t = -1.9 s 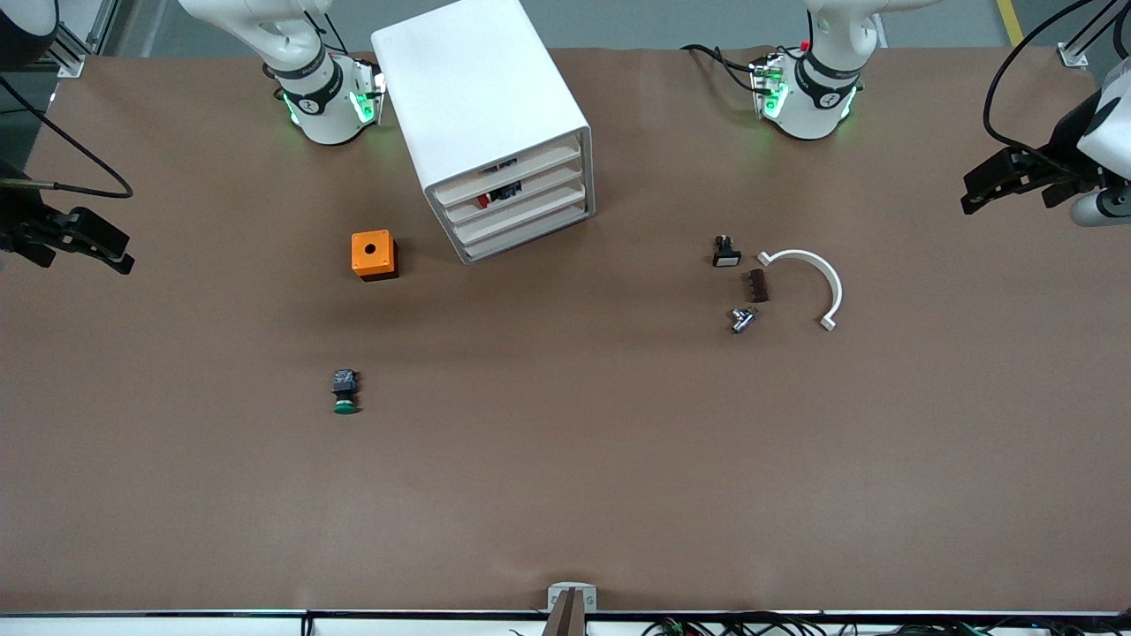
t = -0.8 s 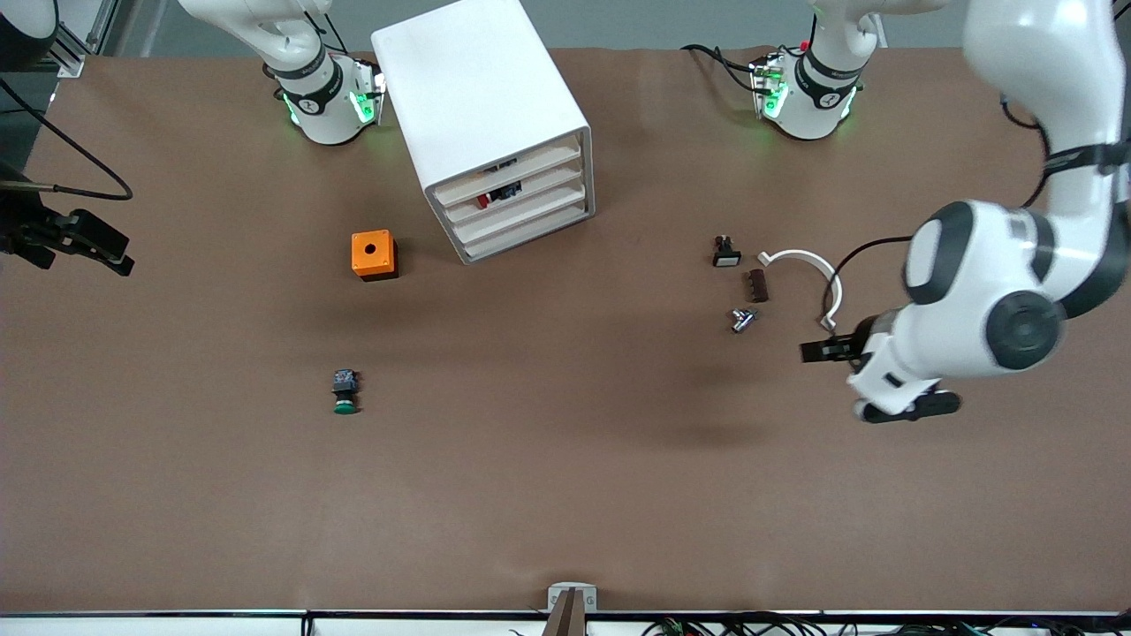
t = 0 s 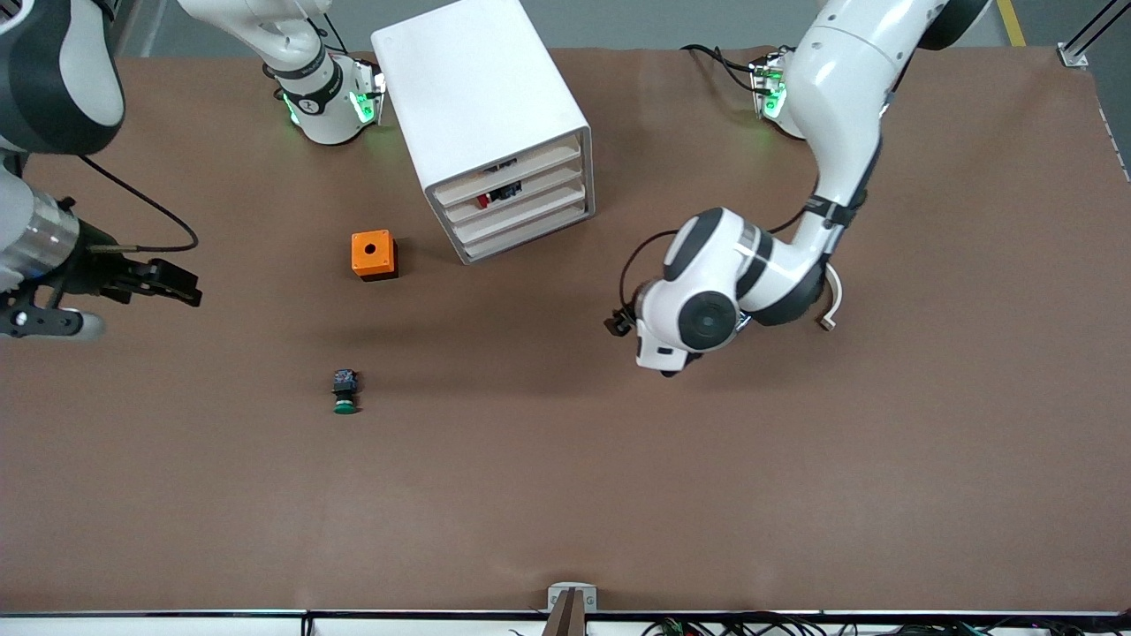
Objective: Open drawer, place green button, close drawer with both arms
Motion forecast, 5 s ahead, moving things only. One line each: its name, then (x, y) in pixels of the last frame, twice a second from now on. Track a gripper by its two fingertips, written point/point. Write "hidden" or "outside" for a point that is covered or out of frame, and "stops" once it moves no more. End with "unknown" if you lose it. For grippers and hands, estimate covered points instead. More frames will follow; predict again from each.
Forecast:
green push button: (345, 390) (345, 390) (345, 390) (345, 390) (345, 390) (340, 388) (344, 377) (392, 347) (453, 317) (484, 309) (516, 301)
white drawer: (500, 170) (500, 170) (500, 170) (500, 170) (501, 173) (520, 210) (533, 238) stops
robot's left gripper: (617, 313)/(655, 282) (566, 277)/(585, 235) (558, 247)/(565, 207) (553, 223)/(548, 192) (547, 207)/(545, 195) (568, 245)/(568, 241) (579, 276)/(578, 271) (590, 335)/(585, 300) (652, 379)/(647, 330) (695, 398)/(696, 340) (740, 408)/(758, 356)
robot's right gripper: (131, 297)/(196, 299) (225, 352)/(281, 351) (288, 383)/(336, 383) (313, 384)/(357, 384) (326, 379)/(362, 379) (335, 375)/(354, 376) (343, 359)/(362, 368) (387, 327)/(403, 343) (468, 290)/(481, 308) (530, 284)/(540, 302) (543, 280)/(552, 297)

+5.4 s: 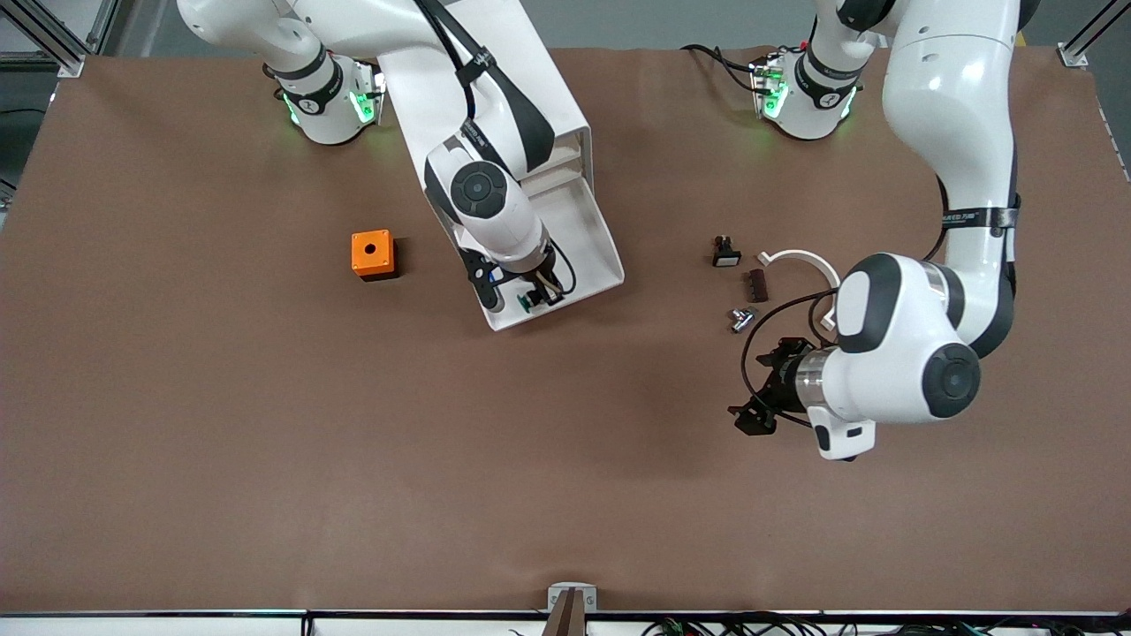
green push button: (539, 295) (540, 295) (541, 295) (541, 295) (541, 295) hidden hidden hidden (505, 214) stops
white drawer: (535, 246) (535, 246) (535, 246) (535, 246) (535, 246) (523, 216) (508, 186) (500, 170) stops
robot's left gripper: (731, 409)/(757, 363) (684, 393)/(721, 358) (663, 391)/(702, 359) (600, 369)/(641, 346) (562, 339)/(604, 320) (524, 301)/(565, 282) (491, 255)/(531, 236) (485, 246)/(523, 224) (577, 366)/(613, 333) (707, 419)/(750, 386) (856, 380)/(914, 353)
robot's right gripper: (548, 275)/(558, 294) (540, 268)/(560, 308) (482, 300)/(506, 345) (358, 329)/(393, 369) (220, 333)/(264, 357) (137, 296)/(195, 310) (103, 266)/(166, 281) (107, 254)/(169, 268) (108, 243)/(172, 257) (99, 242)/(163, 257) (97, 241)/(161, 256)

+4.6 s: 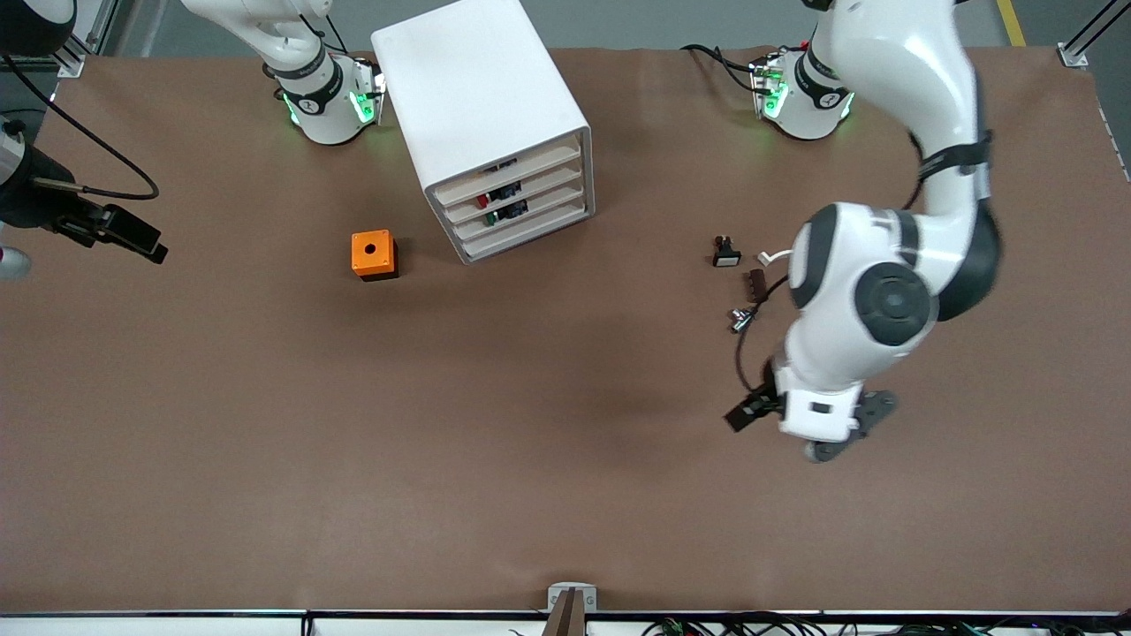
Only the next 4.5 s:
robot's left gripper: (741, 419)/(786, 386) (874, 364)/(934, 338) (953, 302)/(1015, 277) (971, 271)/(1041, 249) (962, 254)/(1035, 236) (964, 253)/(1043, 243) (963, 251)/(1039, 243) (933, 228)/(1009, 222) stops

